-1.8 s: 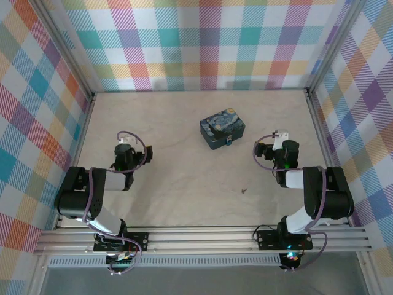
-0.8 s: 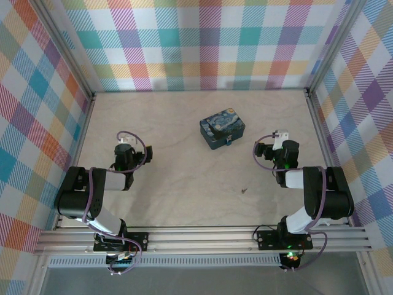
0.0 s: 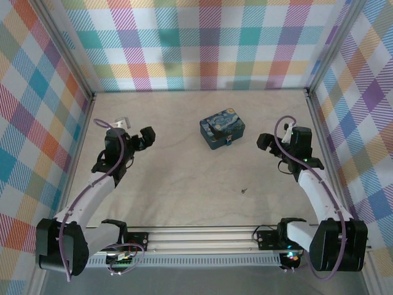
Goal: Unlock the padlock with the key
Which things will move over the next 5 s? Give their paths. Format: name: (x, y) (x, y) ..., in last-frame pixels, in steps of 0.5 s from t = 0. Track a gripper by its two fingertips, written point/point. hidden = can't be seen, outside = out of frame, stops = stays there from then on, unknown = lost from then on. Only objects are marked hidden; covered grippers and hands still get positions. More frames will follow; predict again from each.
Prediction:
robot's left gripper: (131, 136)/(150, 130) (162, 154)/(179, 147) (170, 152)/(187, 146) (170, 152)/(187, 146) (170, 152)/(187, 146) (170, 152)/(187, 145) (169, 152)/(186, 146) (172, 150)/(188, 141) (185, 151)/(197, 138) (199, 151)/(206, 137) (209, 152)/(214, 139)
robot's right gripper: (261, 139)/(280, 146) (248, 167)/(261, 175) (241, 187)/(251, 191) (241, 191)/(247, 193) (241, 191)/(246, 192) (240, 192)/(244, 192) (242, 190)/(242, 190) (242, 173)/(242, 173) (235, 154)/(235, 154) (225, 147)/(225, 147) (214, 147)/(214, 147)

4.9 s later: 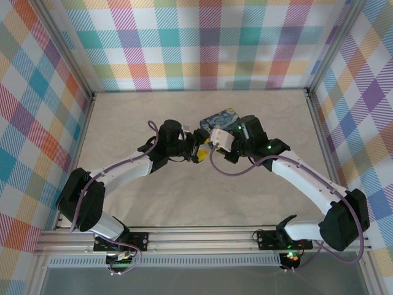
robot's left gripper: (208, 152)/(213, 139) (210, 151)/(215, 139) (211, 150)/(215, 139) (211, 149)/(214, 140) (212, 147)/(214, 142) (212, 146)/(213, 143) (213, 145)/(213, 145) (211, 143)/(211, 143) (209, 120)/(209, 120) (214, 111)/(214, 111) (215, 111)/(216, 111)
robot's right gripper: (216, 147)/(216, 147) (209, 148)/(210, 148) (208, 150)/(208, 150) (208, 151)/(208, 150) (209, 151)/(209, 151) (210, 150)/(210, 149) (211, 150)/(211, 150) (213, 153)/(215, 146) (215, 143)/(223, 134) (215, 131)/(217, 129) (214, 124)/(215, 122)

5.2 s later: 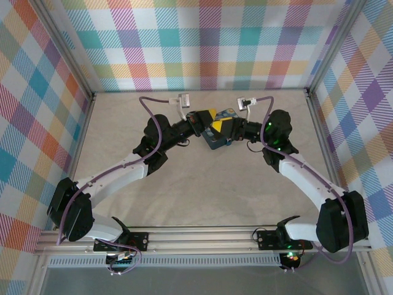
robot's left gripper: (215, 111)/(216, 111) (215, 111)/(216, 111) (215, 111)/(215, 111) (207, 115)/(213, 116) (212, 123)/(216, 125) (214, 124)/(214, 124) (214, 123)/(214, 123) (214, 123)/(214, 123) (213, 122)/(213, 122) (210, 120)/(214, 121) (211, 118)/(222, 118)
robot's right gripper: (214, 124)/(214, 123) (213, 122)/(213, 121) (212, 121)/(212, 121) (215, 127)/(215, 127) (215, 130)/(215, 130) (215, 130)/(215, 129) (214, 131)/(215, 129) (212, 132)/(212, 131) (212, 131)/(212, 131) (215, 135)/(215, 135) (237, 143)/(237, 143)

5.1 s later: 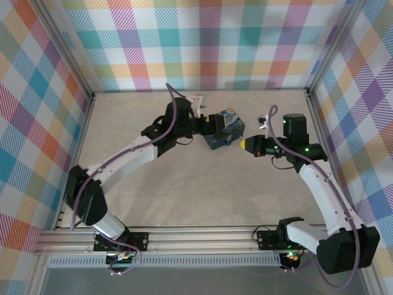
blue patterned tin box: (222, 128) (222, 128) (222, 128) (220, 132) (215, 141) (212, 145) (212, 145) (212, 145) (213, 142) stops
small blue padlock: (229, 141) (229, 141) (229, 141) (224, 145) (211, 155) (205, 160) hidden hidden (206, 155) (206, 155) hidden
robot's left gripper: (212, 120)/(224, 120) (225, 129)/(238, 131) (235, 126)/(247, 128) (234, 129)/(246, 133) (222, 145)/(234, 150) (214, 150)/(226, 155) (202, 152)/(216, 156) (195, 159)/(208, 160) (192, 150)/(205, 150) (193, 152)/(204, 151) (198, 154)/(208, 154)
robot's right gripper: (242, 143)/(242, 143) (265, 153)/(265, 153) (268, 156)/(268, 156) (268, 156)/(268, 156) (265, 157)/(265, 157) (253, 155)/(253, 155) (235, 154)/(235, 154) (222, 150)/(222, 150) stops

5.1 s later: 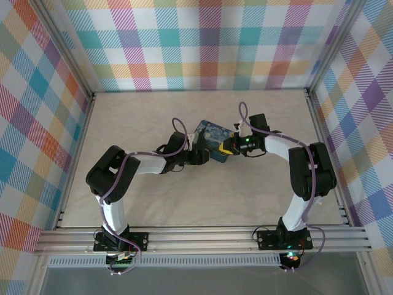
robot's left gripper: (198, 156)/(208, 156) (202, 154)/(210, 154) (206, 155)/(213, 155) (208, 154)/(213, 155) (209, 154)/(214, 154) (210, 153)/(214, 153) (210, 153)/(214, 152) (213, 155)/(216, 154) (215, 153)/(218, 152) (215, 155)/(217, 155) (215, 156)/(218, 155)
robot's right gripper: (220, 149)/(220, 149) (220, 149)/(220, 149) (221, 149)/(221, 149) (221, 148)/(221, 148) (221, 148)/(221, 148) (221, 148)/(221, 148) (221, 148)/(221, 148) (225, 148)/(225, 148) (227, 168)/(227, 168) (226, 169)/(226, 169) (225, 165)/(225, 165)

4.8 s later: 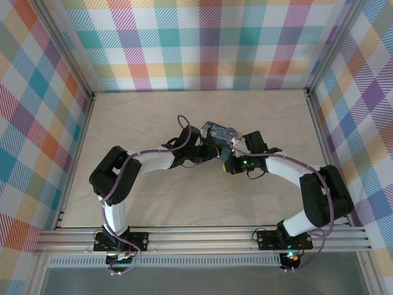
robot's right gripper: (224, 168)/(224, 168) (225, 161)/(225, 161) (224, 163)/(224, 163) (222, 164)/(222, 164) (221, 162)/(221, 162) (220, 160)/(220, 160) stops

